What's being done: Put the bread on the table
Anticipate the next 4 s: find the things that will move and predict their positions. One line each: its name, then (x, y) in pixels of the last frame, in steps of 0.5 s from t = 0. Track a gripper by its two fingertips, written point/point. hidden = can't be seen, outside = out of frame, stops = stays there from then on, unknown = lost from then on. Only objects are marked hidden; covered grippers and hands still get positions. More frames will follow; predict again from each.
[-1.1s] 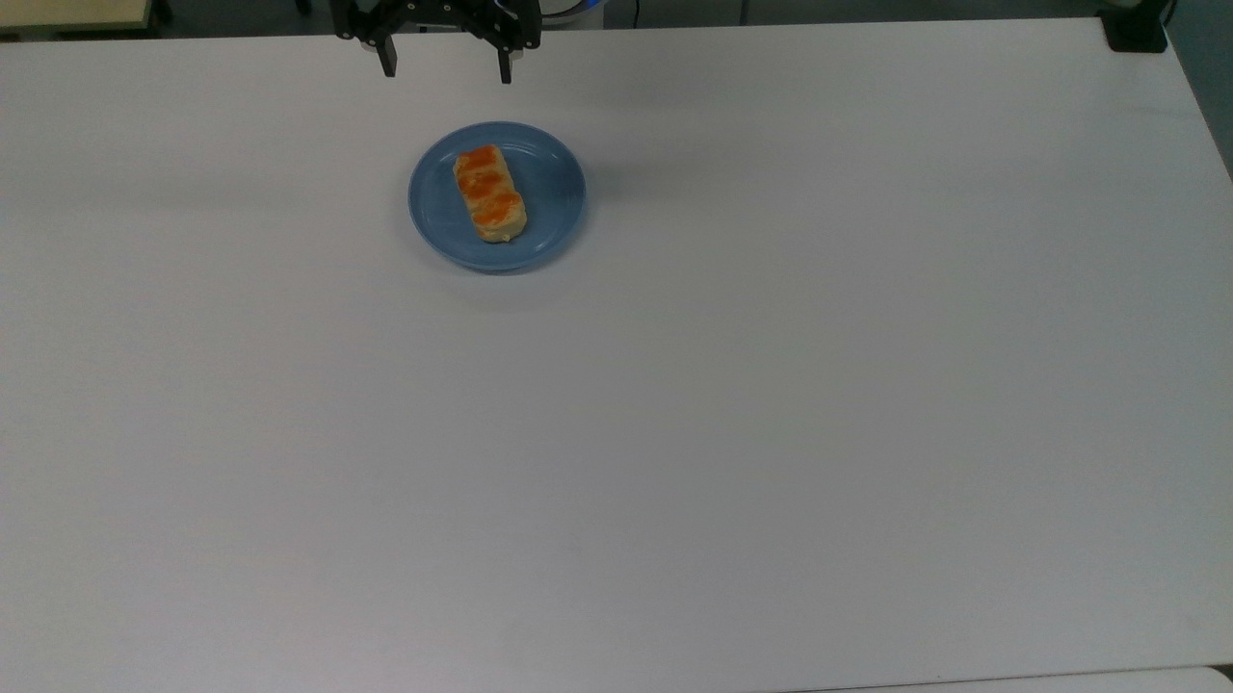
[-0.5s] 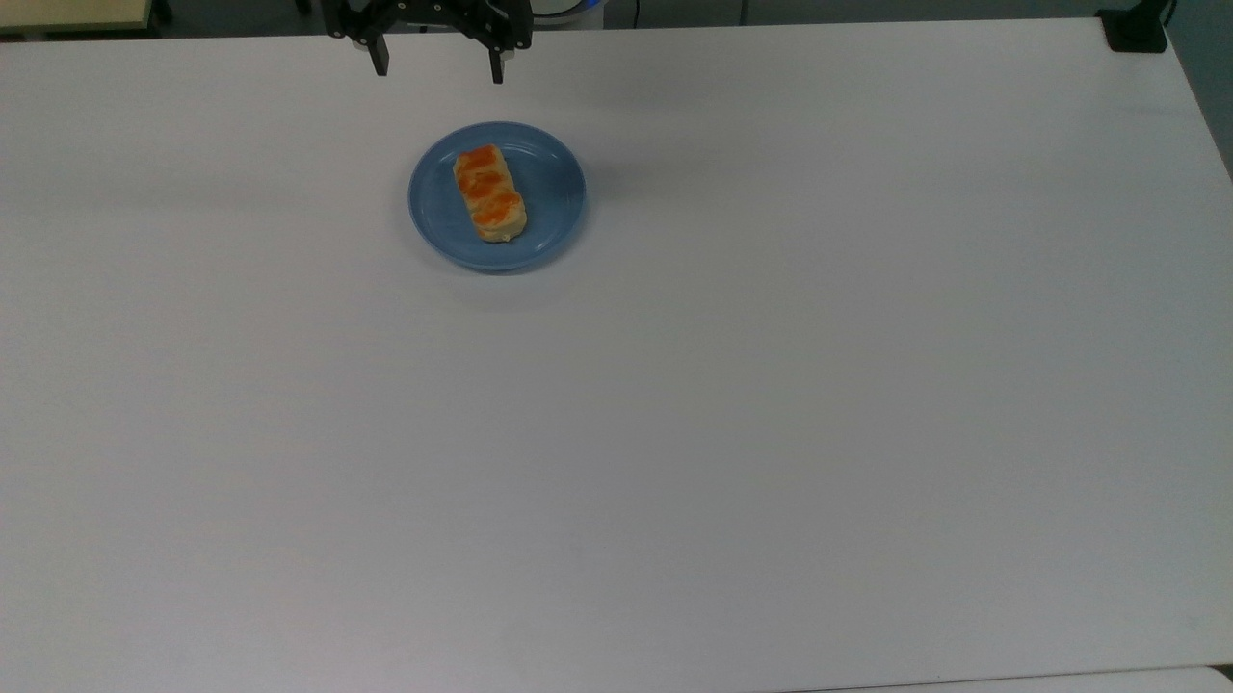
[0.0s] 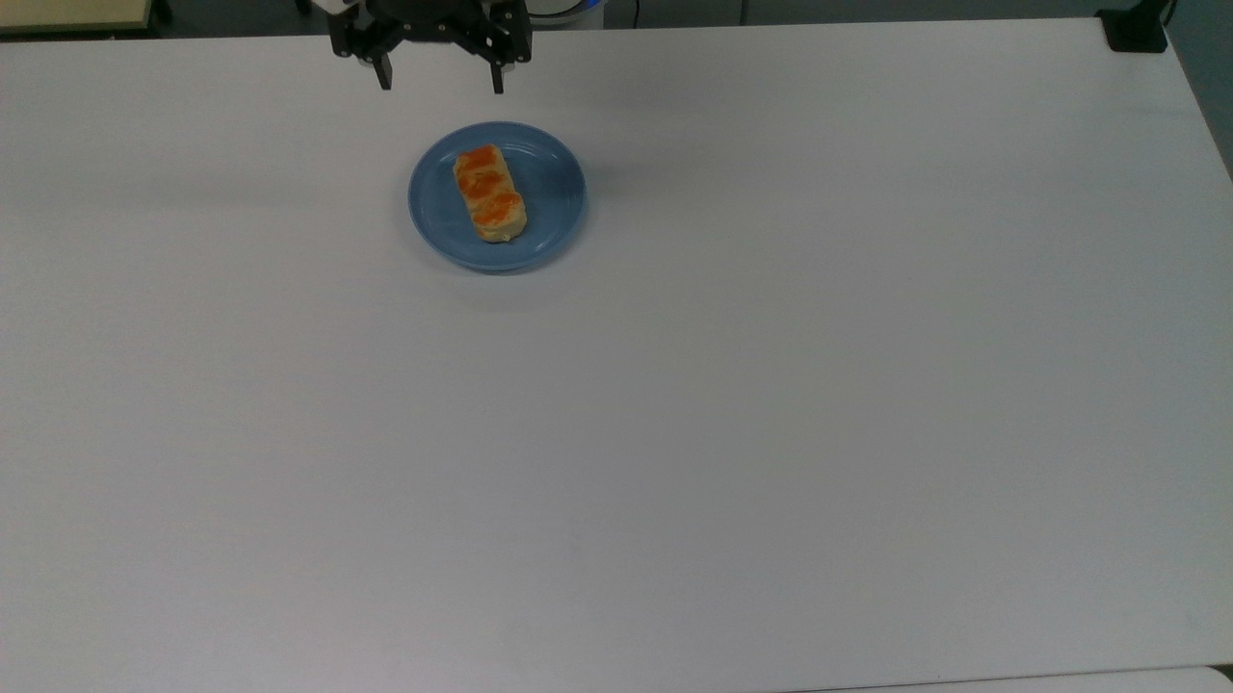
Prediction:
golden bread roll: (489, 193) (489, 193) (489, 193) (484, 196) (489, 190) (381, 185) (280, 215) (275, 231) (275, 231)
gripper: (390, 79)/(490, 82) (412, 151)/(495, 151) (437, 182)/(514, 177) (451, 199)/(509, 194) (472, 194)/(509, 191) (361, 182)/(400, 182) (254, 213)/(299, 216) (225, 215)/(310, 221) (390, 129)/(490, 152)

